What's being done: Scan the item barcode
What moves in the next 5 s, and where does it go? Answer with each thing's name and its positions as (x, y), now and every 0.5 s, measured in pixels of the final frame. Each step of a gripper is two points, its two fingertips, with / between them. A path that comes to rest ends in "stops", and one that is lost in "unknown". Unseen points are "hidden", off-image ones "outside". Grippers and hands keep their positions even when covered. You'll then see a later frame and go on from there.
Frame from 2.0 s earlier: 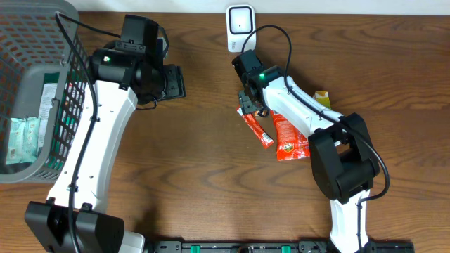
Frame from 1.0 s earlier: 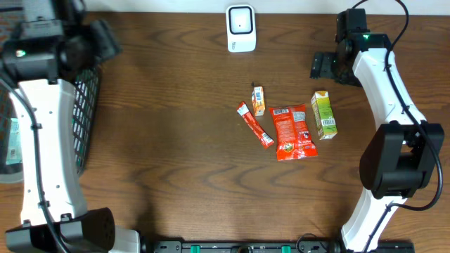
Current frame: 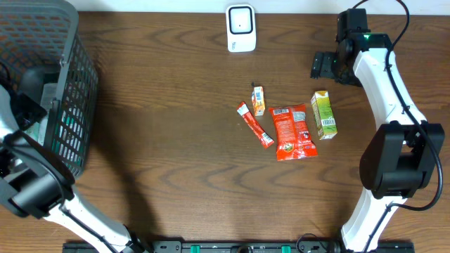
light teal wipes packet: (23, 140) (23, 140) (23, 140) (23, 140) (23, 140) (23, 140) hidden (19, 21) (165, 100) (210, 128) (212, 130)
robot's left gripper: (21, 139)/(40, 124) (20, 147)/(41, 133) (17, 143)/(39, 129) (21, 140)/(37, 131) (20, 141)/(36, 131) (24, 137)/(26, 137) outside (20, 47)/(22, 45) (187, 99)/(188, 98) (206, 123)/(226, 119) (207, 103)/(208, 103)

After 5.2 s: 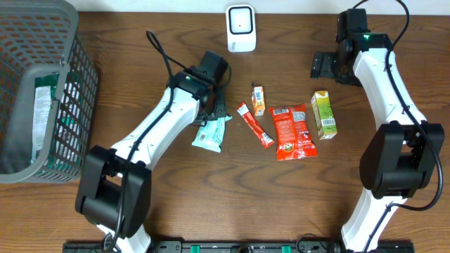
light teal wipes packet: (212, 130) (212, 130) (212, 130) (212, 130) (212, 130) (231, 132) (232, 131) stops
robot's left gripper: (209, 112)/(210, 112) (208, 128)/(209, 128) (202, 122)/(203, 122) (196, 122)/(197, 122) (193, 116)/(194, 116) (213, 136)/(215, 135) (216, 129)/(218, 129) (177, 83)/(190, 82) outside/(6, 43) (49, 117)/(71, 104) (56, 112)/(79, 102)

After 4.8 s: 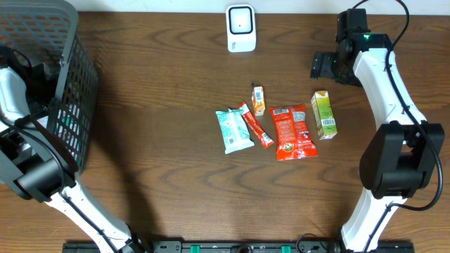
large green 3M package: (55, 122) (55, 122) (55, 122) (53, 120) (41, 99) (11, 78) (125, 108) (178, 124) (183, 129) (189, 134) (191, 136)
robot's left gripper: (54, 111)/(76, 100) (52, 118)/(76, 108) (53, 118)/(77, 106) (55, 119)/(74, 110) (57, 115)/(59, 114) outside (120, 89)/(123, 88) (197, 124)/(199, 123) (186, 123)/(209, 115) (133, 109)/(161, 96) (130, 111)/(158, 97)

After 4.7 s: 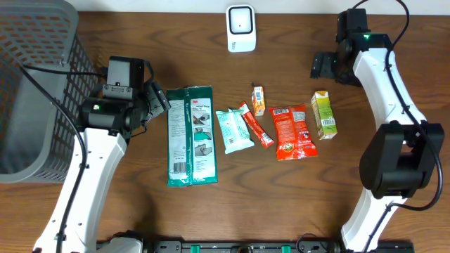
robot's left gripper: (130, 111)/(158, 97) (130, 111)/(158, 97) (130, 111)/(158, 97) (130, 111)/(158, 97) (130, 111)/(158, 97) (130, 111)/(158, 97) (130, 111)/(158, 97) (130, 111)/(158, 97) (130, 109)/(159, 95) (124, 108)/(153, 94) (120, 110)/(149, 95)
robot's right gripper: (317, 73)/(350, 80) (317, 73)/(350, 80) (317, 73)/(350, 80) (317, 73)/(350, 80) (317, 73)/(350, 80) (317, 73)/(350, 80) (317, 73)/(350, 80) (317, 73)/(350, 80) (317, 73)/(350, 80) (321, 84)/(325, 85) (311, 77)/(319, 79)

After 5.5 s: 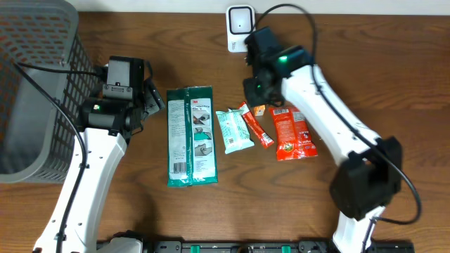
small orange and white pack: (258, 100) (258, 100) (259, 100) (263, 99) (266, 96) hidden (264, 91) hidden hidden hidden (264, 29)
robot's right gripper: (251, 99)/(265, 97) (252, 104)/(264, 102) (253, 104)/(263, 102) (263, 96)/(272, 95) (265, 96)/(276, 95) (270, 109)/(270, 109) (266, 94)/(278, 93) (257, 93)/(265, 91) (258, 92)/(265, 91) (263, 92)/(263, 92) (262, 59)/(262, 59)

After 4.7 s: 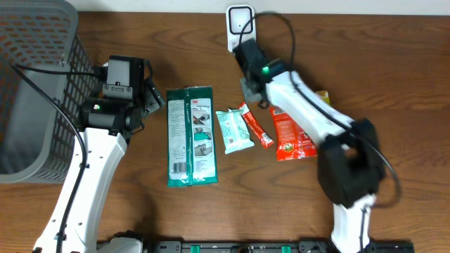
small orange and white pack: hidden (264, 29) (247, 4) (245, 10) (243, 15) (241, 19) (241, 17) (238, 12) (248, 22) (281, 38) (314, 54)
robot's left gripper: (121, 109)/(149, 93) (109, 109)/(136, 90) (101, 113)/(127, 92) stops
robot's right gripper: (261, 86)/(261, 86) (267, 30)/(267, 30) (251, 1)/(251, 1) (246, 15)/(246, 15) (245, 16)/(245, 16) (243, 20)/(243, 20) (244, 19)/(244, 19) (240, 15)/(240, 15) (243, 19)/(243, 19) (245, 16)/(245, 16) (318, 55)/(318, 55)

